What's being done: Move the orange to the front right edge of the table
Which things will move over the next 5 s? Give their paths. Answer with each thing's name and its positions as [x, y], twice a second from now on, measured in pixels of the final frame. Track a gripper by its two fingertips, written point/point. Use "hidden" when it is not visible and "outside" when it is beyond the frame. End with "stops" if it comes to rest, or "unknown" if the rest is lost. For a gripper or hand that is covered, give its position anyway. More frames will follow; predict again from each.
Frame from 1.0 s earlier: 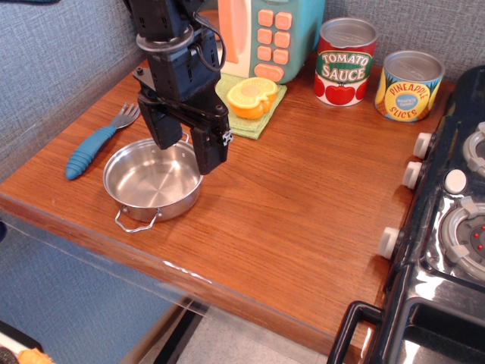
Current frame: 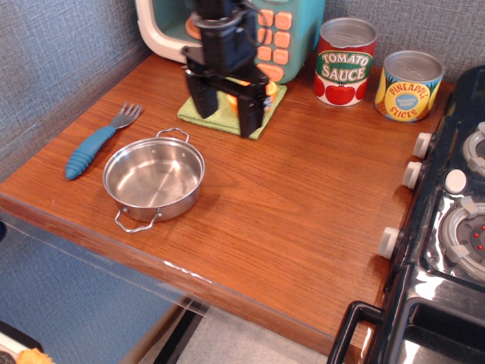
orange toy fruit half: [252, 98] [253, 98] [251, 99] [246, 98] [240, 96] [234, 93] [227, 90] [224, 93] [236, 115] [237, 168] [238, 220]
black robot gripper: [207, 116]/[248, 136] [244, 98]/[282, 117] [250, 93]/[286, 111] [244, 90]/[280, 110] [234, 89]/[267, 108] [224, 89]/[254, 106] [216, 89]/[244, 105] [214, 92]/[243, 108] [226, 114]/[259, 134] [224, 161]/[259, 189] [223, 207]/[259, 244]

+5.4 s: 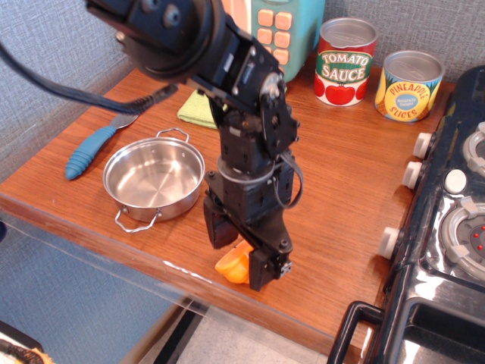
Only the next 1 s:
orange toy fruit half: [239, 262] [261, 264] [274, 266]
black robot gripper: [221, 245]/[259, 288] [199, 189]/[244, 226] [178, 155]/[227, 187]

